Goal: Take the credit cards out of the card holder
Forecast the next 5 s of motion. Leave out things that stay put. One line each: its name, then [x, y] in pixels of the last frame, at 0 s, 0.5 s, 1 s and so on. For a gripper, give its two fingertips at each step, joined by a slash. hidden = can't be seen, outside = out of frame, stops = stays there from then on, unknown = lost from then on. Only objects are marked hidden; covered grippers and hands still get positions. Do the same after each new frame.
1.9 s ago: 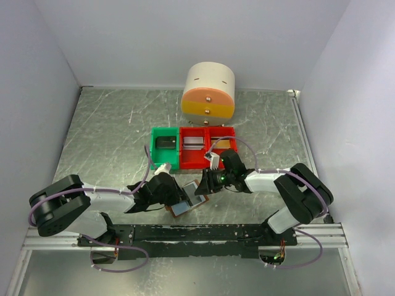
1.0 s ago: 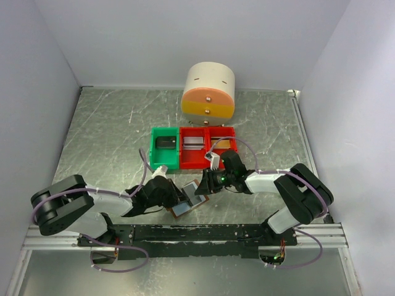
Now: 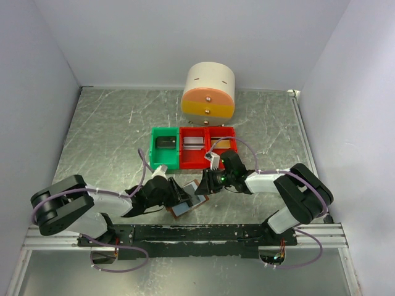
black credit card: [191, 195] [191, 195] [188, 196] [187, 197] [187, 197] [187, 197] [188, 197] [188, 197] [188, 197] [187, 197] [183, 197]
robot's left gripper: [186, 199]/[191, 196] [186, 200]/[189, 197] [186, 199]/[186, 199] [183, 200]/[183, 200] [183, 200]/[184, 200] [183, 201]/[186, 198] [183, 201]/[186, 198] [183, 199]/[185, 197] [183, 199]/[185, 197] [184, 198]/[185, 197] [182, 196]/[182, 196]

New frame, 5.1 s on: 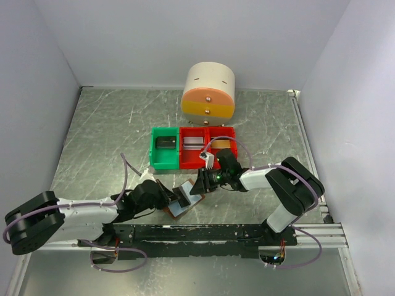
black credit card: [181, 197] [178, 194] [175, 190] [173, 182] [164, 165] [175, 175] [175, 177] [177, 176] [179, 175] [183, 172] [183, 171]
robot's left gripper: [179, 197]/[179, 197] [175, 196]/[175, 196] [173, 192]/[173, 192] [171, 183]/[171, 183] [164, 165]/[164, 165] [171, 176]/[171, 176] [171, 178]/[171, 178] [171, 180]/[171, 180] [162, 164]/[169, 170] [130, 154]/[149, 153] [103, 153]/[124, 146]
robot's right gripper: [190, 193]/[193, 192] [190, 192]/[193, 191] [194, 184]/[198, 183] [207, 169]/[222, 168] [208, 166]/[220, 165] [183, 175]/[187, 171] [179, 178]/[180, 175] [174, 180]/[175, 179] [179, 175]/[179, 175] [183, 175]/[183, 175] [183, 172]/[183, 171]

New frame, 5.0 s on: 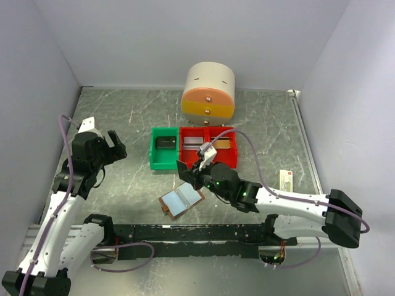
black credit card: [183, 171] [172, 157] hidden hidden hidden hidden hidden hidden [165, 142] stops
robot's left gripper: [102, 153]/[123, 146] [98, 155]/[119, 147] [95, 156]/[116, 146] [94, 156]/[115, 146] [94, 156]/[115, 146] [92, 155]/[113, 146] [93, 155]/[113, 146] [98, 155]/[119, 147] [143, 174]/[156, 171] [156, 189]/[168, 188] [160, 201]/[166, 201]
robot's right gripper: [183, 172]/[183, 171] [171, 157]/[172, 157] [162, 146]/[163, 146] [163, 139]/[164, 138] [166, 136]/[166, 135] [166, 139]/[167, 137] [165, 145]/[167, 137] [166, 142]/[173, 132] [191, 184]/[198, 182] [191, 188]/[196, 187] [191, 193]/[193, 193]

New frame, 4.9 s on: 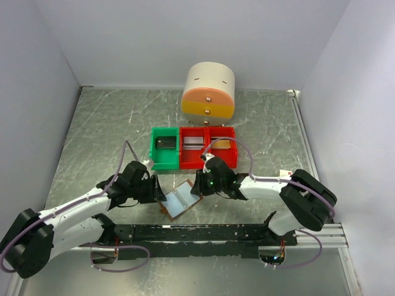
robot's left gripper: [158, 200]/[166, 199] [162, 200]/[166, 199] [162, 198]/[164, 197] [148, 193]/[159, 190] [153, 196]/[163, 195] [157, 199]/[162, 198] [157, 199]/[161, 199] [157, 199]/[161, 199] [158, 198]/[162, 198] [159, 198]/[162, 197] [157, 195]/[161, 194]
robot's right gripper: [191, 192]/[194, 192] [187, 196]/[189, 196] [179, 198]/[182, 198] [166, 207]/[171, 205] [184, 193]/[191, 192] [189, 198]/[193, 197] [185, 199]/[186, 198] [178, 198]/[180, 198] [177, 200]/[182, 199] stops

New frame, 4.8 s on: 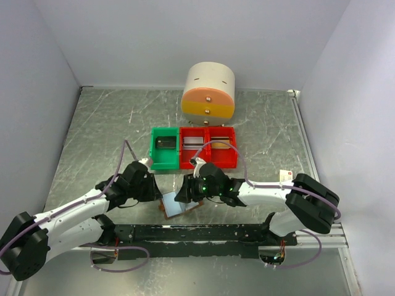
brown card holder with clear sleeves: [181, 202] [181, 202] [181, 202] [181, 202] [181, 202] [182, 201] [183, 200] [183, 198] [184, 196] stops
robot's left gripper: [158, 197]/[162, 196] [165, 189]/[169, 189] [171, 199]/[174, 199] [170, 201]/[174, 200] [169, 199]/[172, 199] [169, 199]/[172, 199] [168, 199]/[172, 199] [168, 197]/[174, 197] [169, 195]/[177, 193] [173, 195]/[181, 191] [175, 196]/[177, 194]

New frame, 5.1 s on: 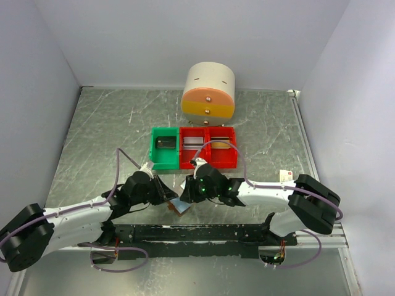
brown card holder with clear sleeves: [186, 195] [186, 194] [188, 193] [197, 193] [200, 194] [201, 194] [200, 194] [200, 194] [200, 194] [201, 193] [204, 191]
robot's left gripper: [175, 196]/[177, 195] [177, 194]/[177, 194] [182, 190]/[183, 190] [187, 189]/[188, 189] [194, 190]/[196, 189] [198, 190]/[200, 190] [200, 192]/[200, 192] [192, 195]/[192, 195] stops
robot's right gripper: [181, 198]/[185, 197] [182, 195]/[189, 193] [191, 192]/[195, 192] [194, 191]/[198, 191] [202, 190]/[204, 190] [201, 190]/[203, 190] [202, 189]/[203, 190] [203, 186]/[207, 186] [192, 188]/[201, 188] [191, 190]/[199, 190] [195, 188]/[200, 188]

